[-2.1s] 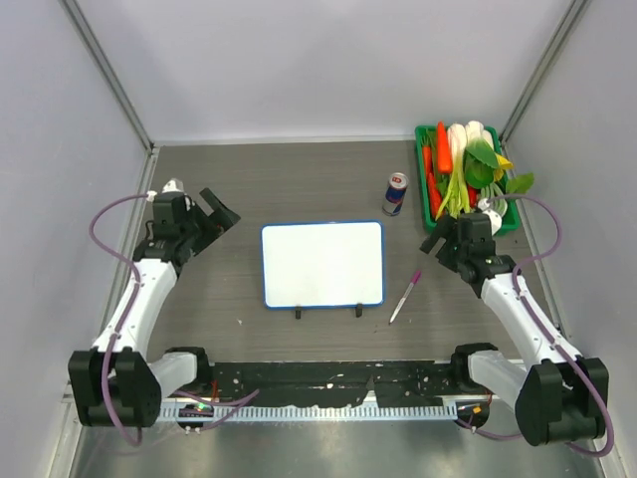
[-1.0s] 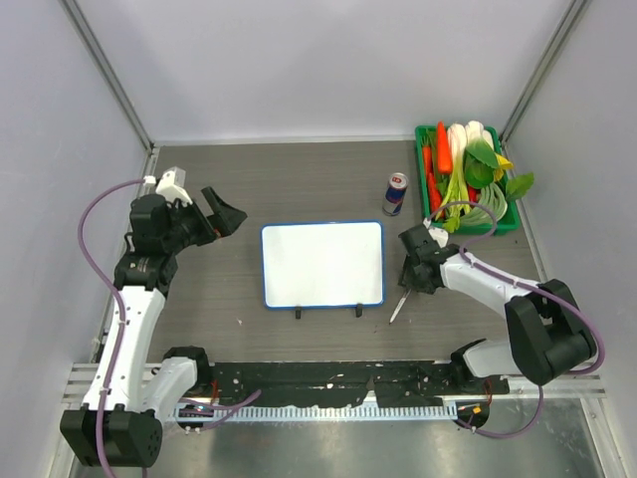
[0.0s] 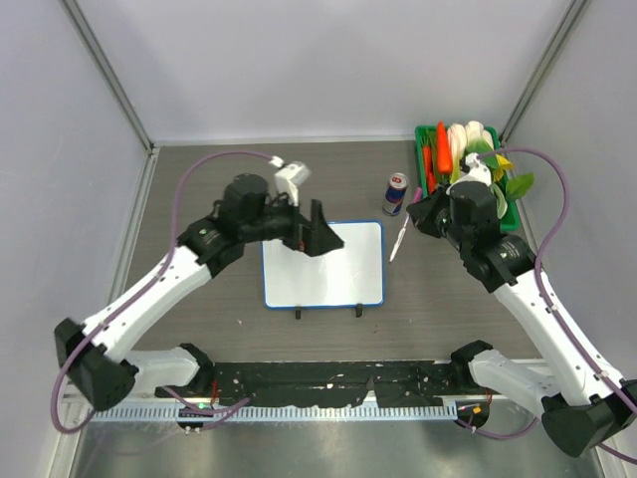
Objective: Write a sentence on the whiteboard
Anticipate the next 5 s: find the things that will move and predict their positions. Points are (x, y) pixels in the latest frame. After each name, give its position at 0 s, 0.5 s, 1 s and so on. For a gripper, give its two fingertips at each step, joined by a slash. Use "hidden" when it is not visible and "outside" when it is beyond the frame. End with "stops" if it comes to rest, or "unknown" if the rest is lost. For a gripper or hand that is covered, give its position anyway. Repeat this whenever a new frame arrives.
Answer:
white marker with magenta cap: (405, 225) (405, 221) (393, 212) (334, 187) (315, 186) (312, 193) (314, 199) (314, 205) (314, 216) (315, 221) (316, 224)
robot's left gripper: (320, 231)/(344, 243) (385, 248)/(402, 258) (391, 246)/(392, 247) (326, 212)/(327, 213) (307, 218)/(308, 218) (309, 228)/(310, 229) (310, 234)/(310, 234) (309, 238)/(309, 239) (307, 249)/(307, 250) (308, 255)/(308, 256) (308, 257)/(309, 258)
robot's right gripper: (412, 209)/(413, 210) (411, 206)/(412, 206) (405, 204)/(414, 207) (381, 203)/(409, 211) (321, 208)/(343, 207) (300, 202)/(311, 196) (298, 213)/(303, 210) (300, 221)/(302, 218) (302, 231)/(304, 228) (303, 235)/(304, 231) (304, 240)/(305, 237)

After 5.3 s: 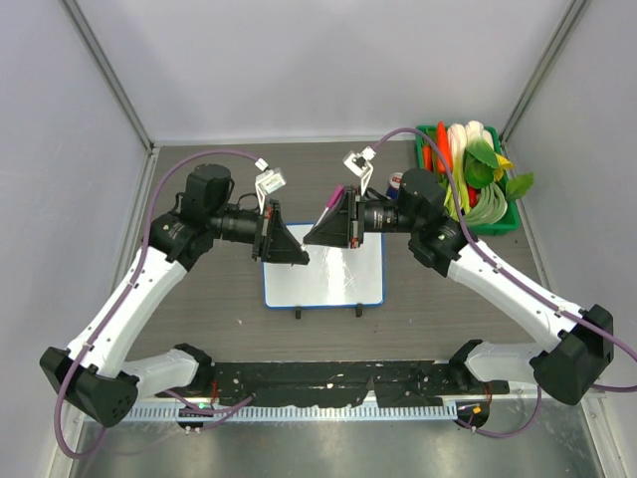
white marker with magenta cap: (317, 225) (337, 226) (369, 224) (380, 223) (383, 222) (383, 223) (385, 224) (386, 226) (389, 229) (391, 233) (392, 235)
blue-framed whiteboard: (322, 265) (322, 265) (322, 265) (322, 265) (322, 265) (326, 269) (337, 281) stops
robot's left gripper: (309, 258)/(309, 259) (295, 249)/(308, 265) (273, 296)/(302, 300) (282, 312)/(307, 314) (293, 313)/(303, 314) (301, 316)/(306, 316) (313, 333)/(318, 333) (310, 341)/(338, 341) (306, 335)/(339, 336) (295, 300)/(332, 301) (263, 268)/(300, 266)
robot's right gripper: (304, 240)/(305, 239) (312, 236)/(314, 235) (366, 225)/(368, 225) (371, 227)/(373, 227) (375, 227)/(377, 228) (375, 228)/(377, 228) (376, 228)/(378, 229) (377, 231)/(379, 231) (378, 234)/(380, 235) (379, 239)/(381, 240) (380, 241)/(382, 242)

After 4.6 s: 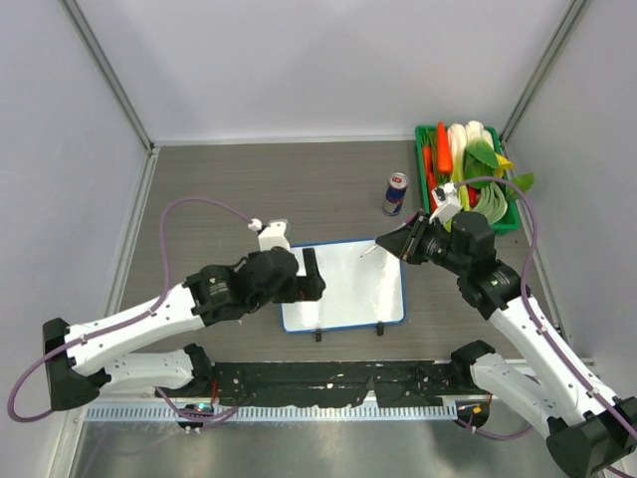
white marker with magenta cap: (391, 234) (392, 235) (392, 235) (389, 233) (388, 232) (385, 231) (381, 233) (372, 234) (361, 239) (350, 245) (347, 254)
robot's left gripper: (287, 284)/(324, 284) (253, 265)/(289, 261) (246, 271)/(278, 265) (252, 273)/(282, 265) (252, 273)/(281, 265) (267, 286)/(289, 276) (269, 288)/(288, 277) (279, 285)/(292, 275) (280, 292)/(291, 284) (284, 292)/(292, 286) (288, 300)/(293, 299)
robot's right gripper: (379, 240)/(381, 241) (380, 241)/(383, 242) (380, 241)/(382, 241) (378, 240)/(380, 240) (376, 238)/(378, 238) (373, 238)/(375, 238) (369, 239)/(371, 239) (359, 242)/(361, 242) (349, 247)/(351, 247) (340, 254)/(342, 253) (334, 260)/(337, 259)

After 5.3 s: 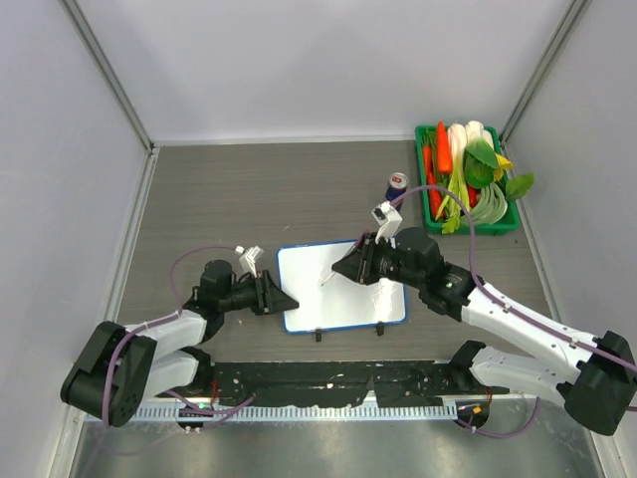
white marker with magenta cap: (345, 259) (345, 263) (343, 263) (339, 262) (328, 258) (325, 251) (323, 244) (323, 247) (325, 250) (328, 246) (328, 243)
robot's left gripper: (293, 304)/(298, 304) (296, 292)/(302, 294) (302, 295)/(303, 295) stops
robot's right gripper: (335, 267)/(337, 266) (334, 272)/(336, 271) (332, 272)/(334, 272) (329, 275)/(331, 274) (317, 262)/(320, 261) (311, 245)/(314, 244) (312, 247)/(315, 246) (314, 253)/(317, 252) (316, 256)/(318, 255) (319, 251)/(322, 250) (318, 245)/(321, 244)

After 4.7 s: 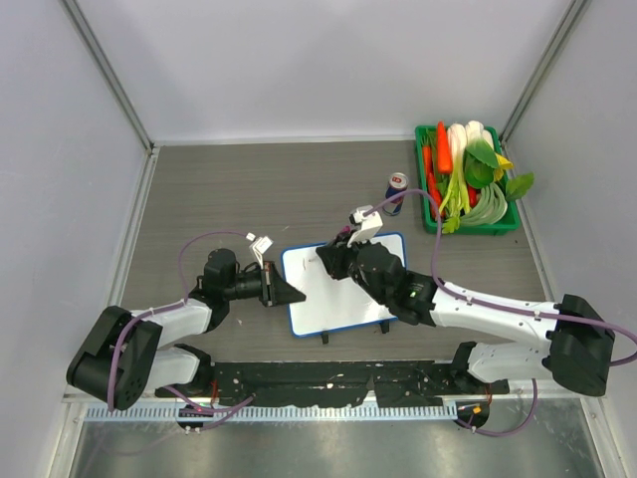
white marker with magenta cap: (329, 244) (327, 241) (326, 242) (324, 247) (326, 250) (328, 252) (331, 254) (331, 257) (331, 262) (331, 260) (331, 254)
robot's right gripper: (320, 249)/(323, 248) (318, 245)/(321, 245) (318, 246)/(320, 245) (316, 252)/(319, 252) (316, 257)/(319, 256) (314, 267)/(317, 266) (321, 259)/(324, 258) (321, 260)/(324, 260) (319, 265)/(322, 265) (327, 267)/(329, 267) (323, 258)/(325, 257)

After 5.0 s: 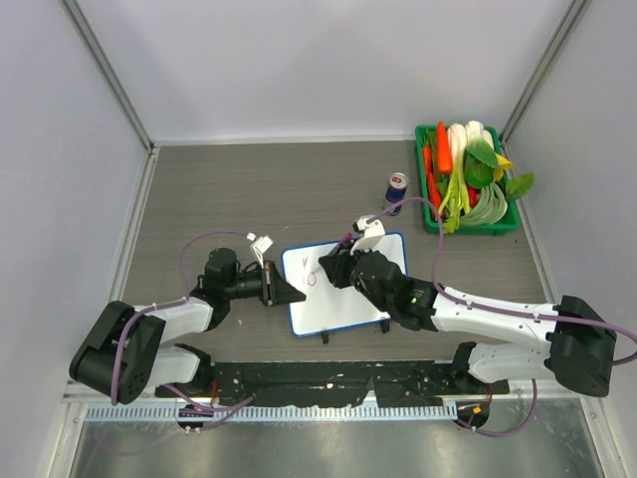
white marker with magenta cap: (331, 254) (333, 253) (338, 253) (339, 255) (340, 257) (340, 258) (342, 255) (342, 253) (342, 257) (347, 254) (351, 251)
robot's right gripper: (324, 258)/(326, 257) (325, 258)/(328, 257) (328, 257)/(331, 257) (332, 259)/(335, 259) (330, 264)/(333, 263) (331, 265)/(334, 265) (334, 260)/(337, 260) (335, 257)/(338, 257) (334, 264)/(337, 263) (337, 264)/(340, 264) (342, 255)/(345, 255)

